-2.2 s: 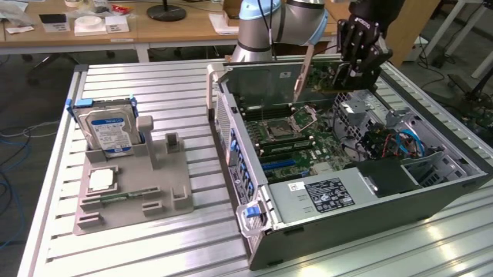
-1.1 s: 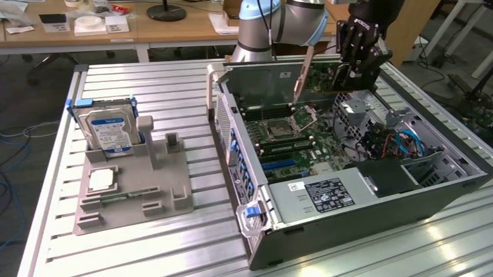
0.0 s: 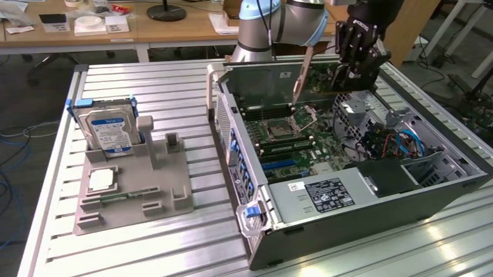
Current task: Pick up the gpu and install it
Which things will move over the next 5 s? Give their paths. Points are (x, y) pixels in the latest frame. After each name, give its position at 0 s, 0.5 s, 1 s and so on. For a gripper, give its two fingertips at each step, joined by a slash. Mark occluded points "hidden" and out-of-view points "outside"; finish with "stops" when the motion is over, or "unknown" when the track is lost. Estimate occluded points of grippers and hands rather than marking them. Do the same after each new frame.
green graphics card: (337, 76) (337, 78) (335, 80) (332, 83) (329, 86) (325, 90) (322, 93) (320, 96) (317, 100) (314, 103) (311, 106)
gripper: (340, 82)/(345, 88) (339, 84)/(344, 90) (337, 87)/(341, 93) (333, 90)/(338, 95) (331, 92)/(336, 98) (327, 95)/(332, 101) (325, 98)/(329, 104) (320, 101)/(324, 107) (316, 104)/(320, 110) (315, 108)/(319, 114) (314, 111)/(317, 117)

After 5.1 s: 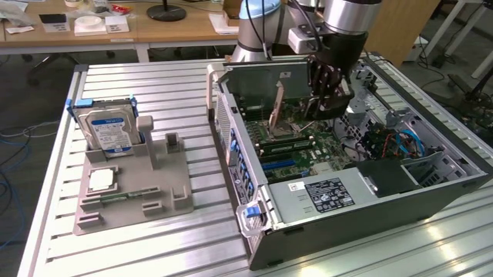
green graphics card: (310, 106) (307, 110) (304, 111) (302, 112) (300, 115) (298, 119) (298, 123) (297, 126) (296, 129) (292, 134) (289, 137)
gripper: (314, 112)/(317, 118) (309, 116)/(313, 121) (305, 115)/(309, 121) (305, 117)/(308, 124) (303, 120)/(307, 127) (301, 122)/(304, 129) (301, 126)/(305, 133) (302, 129)/(305, 135) (300, 131)/(304, 138) (297, 135)/(301, 141) (294, 139)/(297, 146)

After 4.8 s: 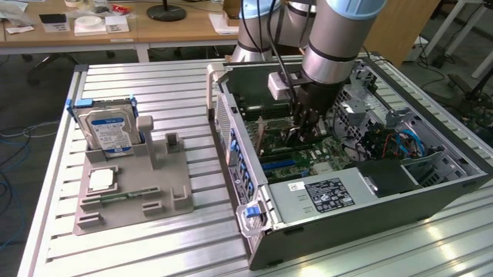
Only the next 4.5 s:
green graphics card: (290, 136) (289, 139) (288, 141) (287, 143) (286, 144) (286, 145) (285, 147) (284, 149) stops
gripper: (295, 138)/(298, 145) (293, 141)/(296, 147) (292, 143)/(295, 150) (291, 144)/(294, 150) (291, 145)/(294, 152) (290, 147)/(293, 154) (289, 149)/(292, 155) (288, 150)/(291, 157) stops

